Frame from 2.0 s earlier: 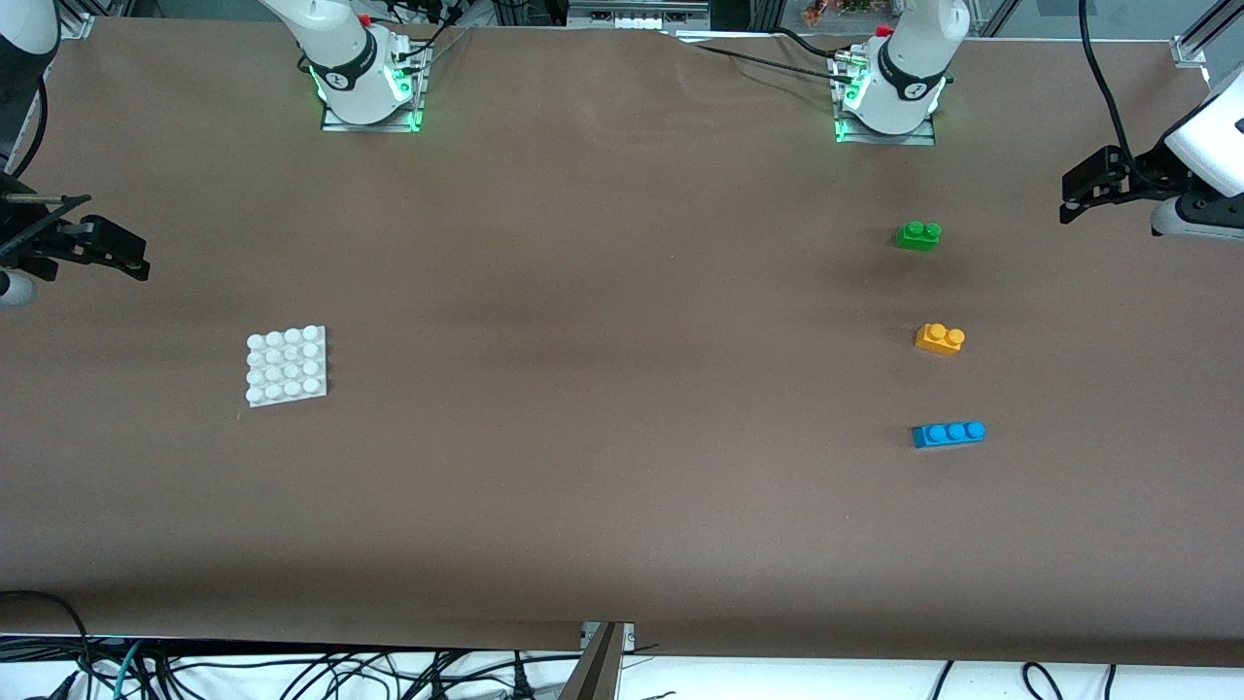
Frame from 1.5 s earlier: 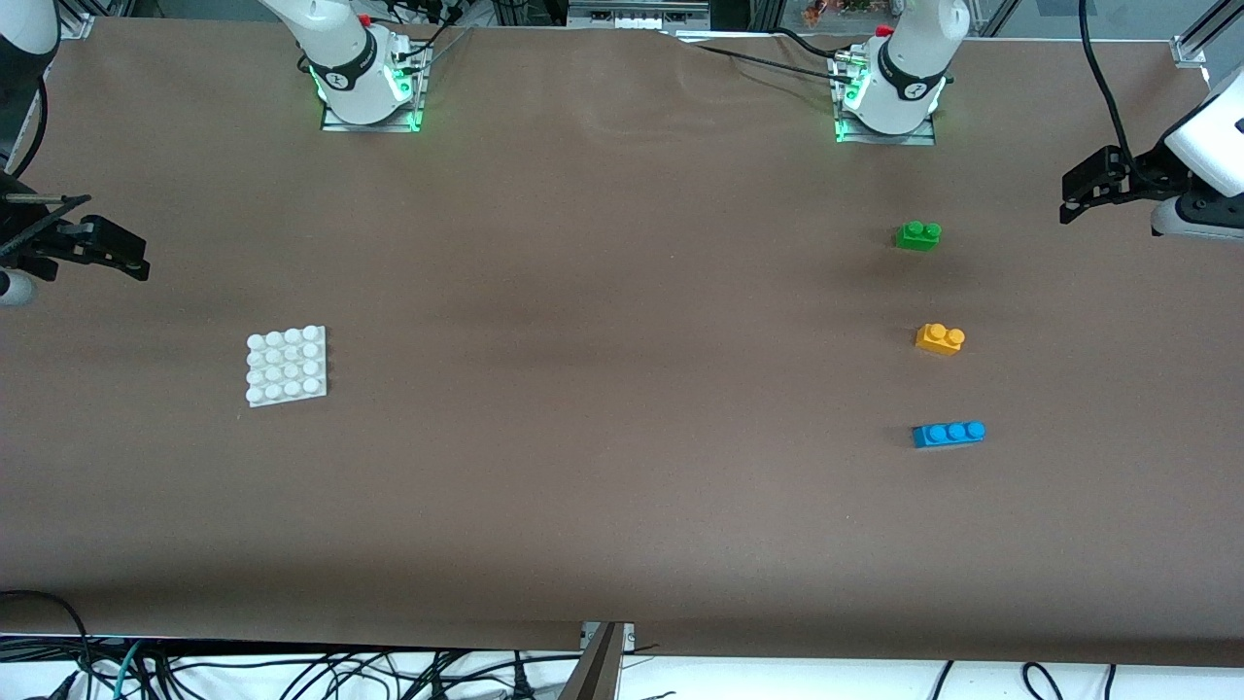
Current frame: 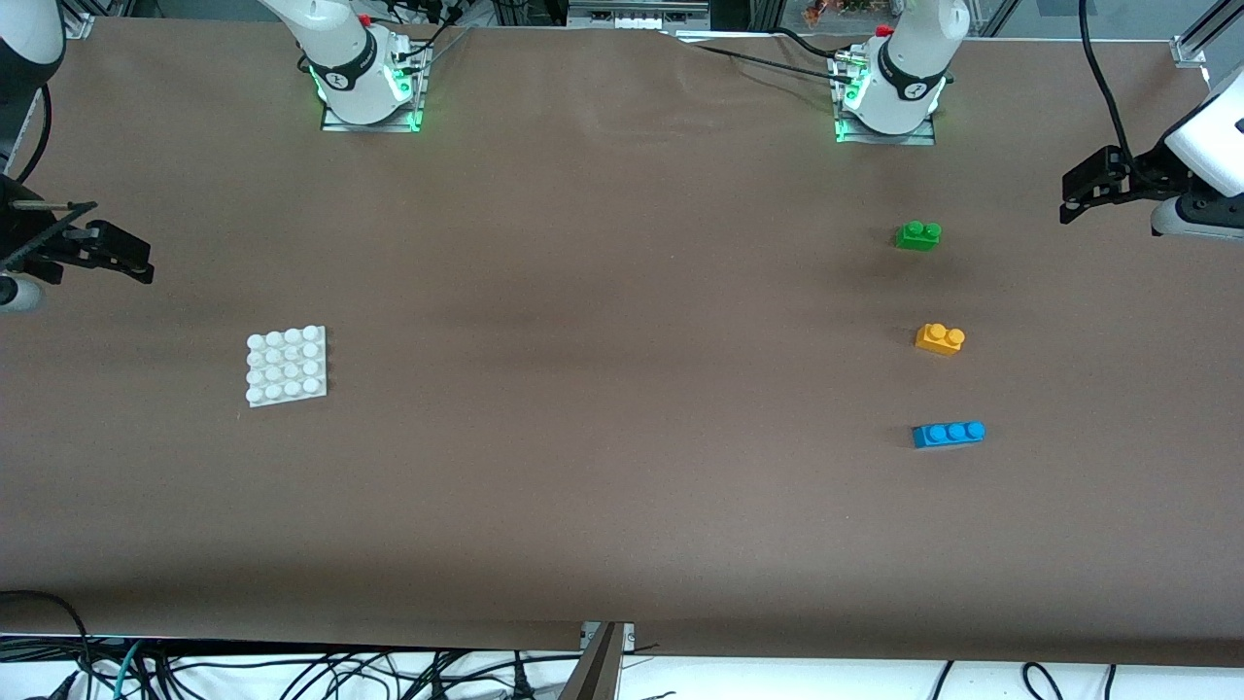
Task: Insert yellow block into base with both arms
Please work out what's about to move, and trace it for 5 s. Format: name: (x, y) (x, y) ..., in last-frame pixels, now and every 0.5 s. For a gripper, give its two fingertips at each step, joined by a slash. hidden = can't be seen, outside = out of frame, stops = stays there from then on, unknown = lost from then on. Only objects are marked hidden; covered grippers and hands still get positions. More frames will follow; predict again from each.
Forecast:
robot's right gripper: (63, 276)/(146, 276) (74, 282)/(155, 281) (113, 318)/(186, 318) (152, 355)/(216, 356) (200, 376)/(257, 376) (224, 377)/(278, 376) (234, 375)/(287, 373) (239, 372)/(291, 369) (245, 366)/(296, 361) stops

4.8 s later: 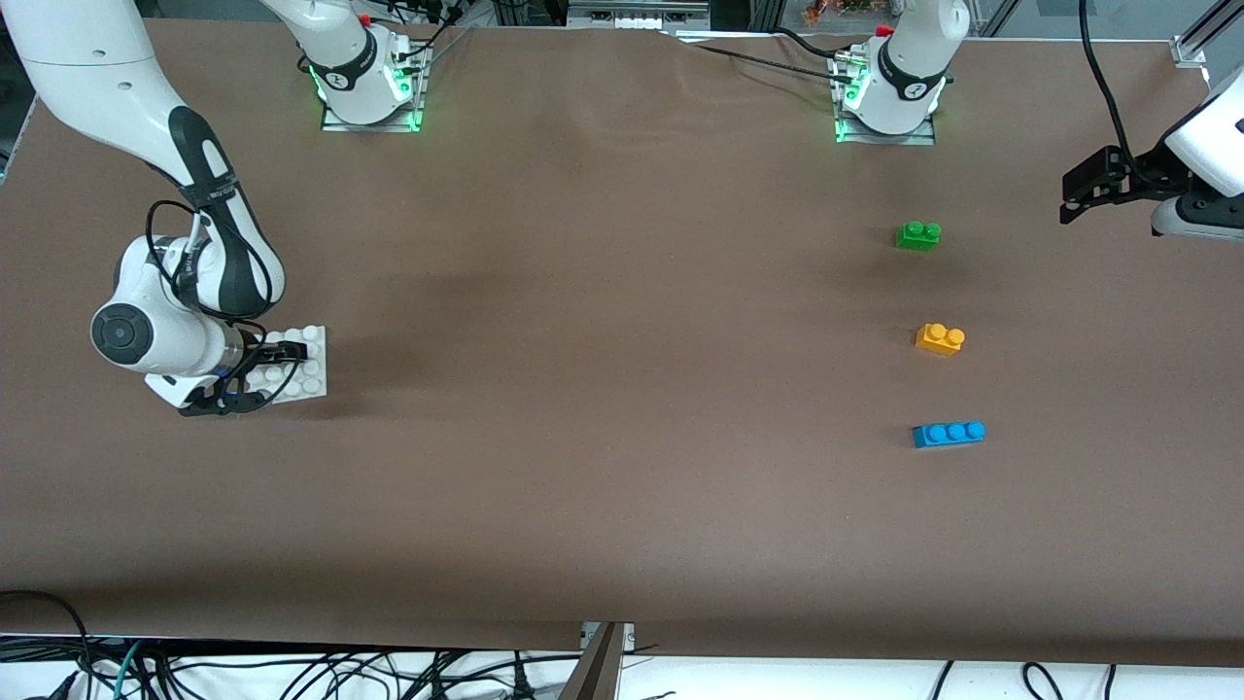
white studded base plate: (286, 366) (318, 369) (350, 372) (383, 375) (432, 378) (483, 377) (531, 372) (562, 368) (580, 366) (599, 364) (599, 364)
robot's right gripper: (248, 363)/(299, 358) (267, 368)/(317, 363) (316, 375)/(365, 371) (356, 375)/(405, 373) (399, 377)/(448, 378) (448, 375)/(497, 377) (504, 366)/(553, 368) (539, 361)/(588, 362) (568, 356)/(617, 354) (574, 354)/(624, 351) (571, 368)/(622, 365)

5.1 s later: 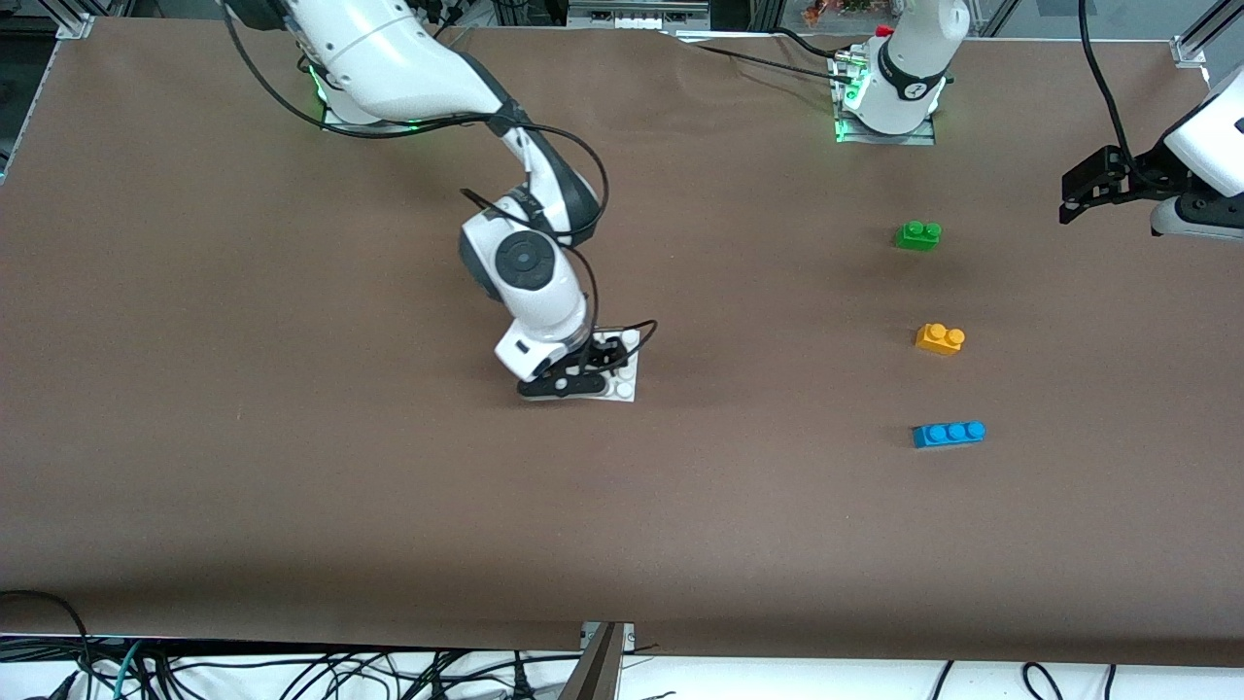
robot's left gripper: (1066, 211)/(1151, 220) (1066, 211)/(1151, 220) (1066, 211)/(1151, 220) (1066, 211)/(1151, 220) (1065, 211)/(1150, 220) (1075, 225)/(1162, 234) (1073, 249)/(1154, 256) (1046, 276)/(1119, 284) (998, 310)/(1060, 316) (954, 320)/(1008, 327) (942, 328)/(993, 335)
robot's right gripper: (557, 375)/(610, 372) (429, 413)/(488, 415) (326, 413)/(391, 417) (163, 353)/(235, 360) (63, 298)/(139, 307) (43, 283)/(120, 293) stops

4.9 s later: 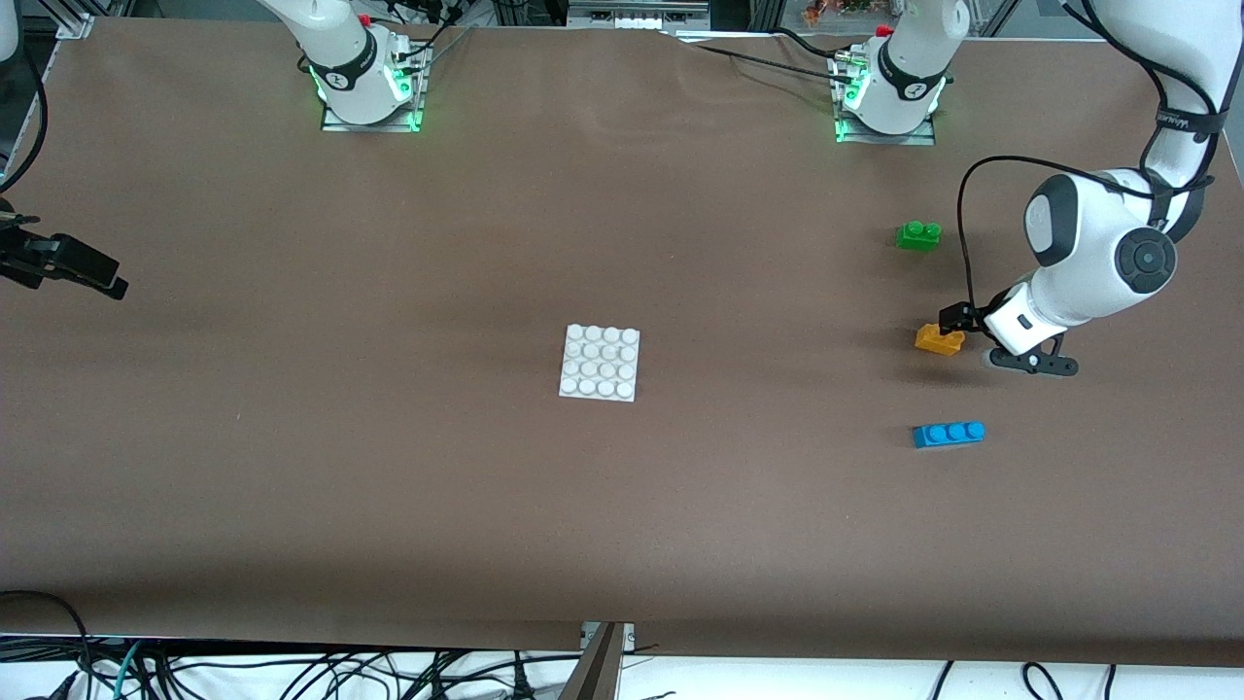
yellow block: (939, 338) (939, 338) (939, 338) (936, 338) (929, 334) (872, 334) (779, 333) (707, 336) (639, 340) (601, 342) hidden
robot's left gripper: (946, 327)/(997, 334) (925, 326)/(974, 333) (915, 330)/(963, 338) (920, 332)/(953, 338) (915, 326)/(948, 331) (865, 331)/(900, 333) (761, 328)/(797, 327) (666, 322)/(703, 318) (597, 319)/(634, 314) (584, 343)/(620, 341) (583, 338)/(619, 337)

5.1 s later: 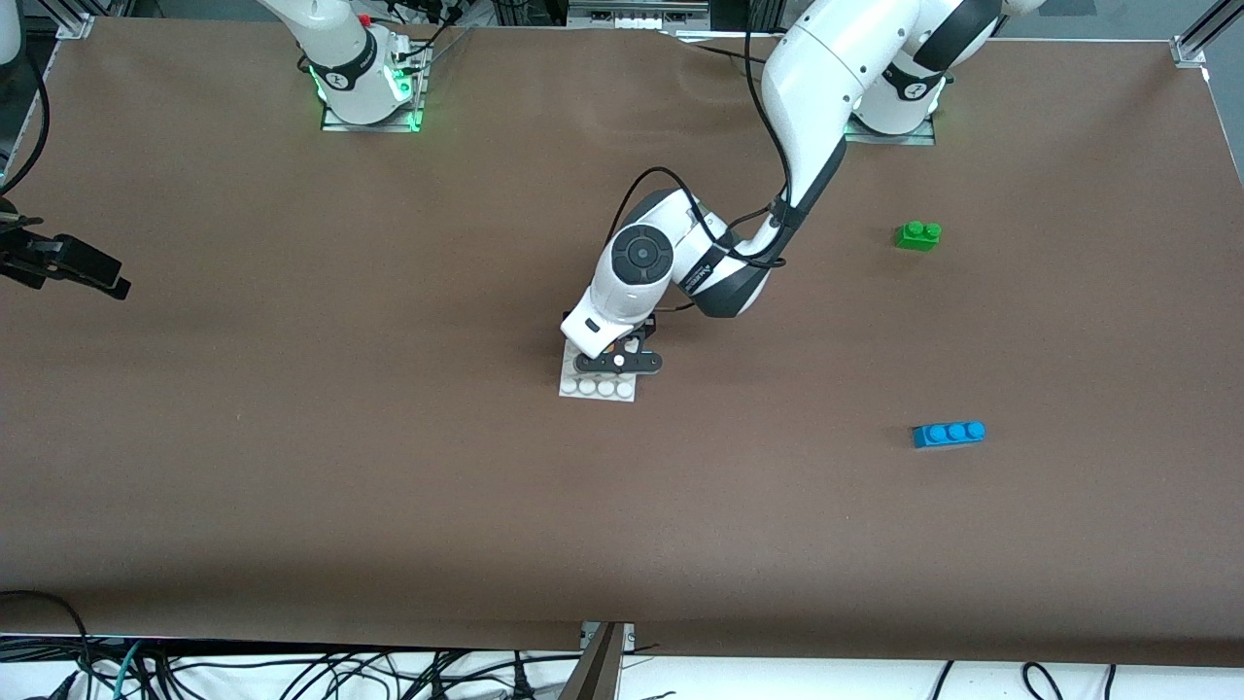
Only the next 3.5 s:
robot's left gripper: (583, 337)/(620, 337) (586, 338)/(622, 339) (586, 340)/(621, 340) (584, 344)/(619, 344) (576, 344)/(626, 343) (573, 336)/(626, 334) (670, 331)/(731, 322) (829, 242)/(900, 237)

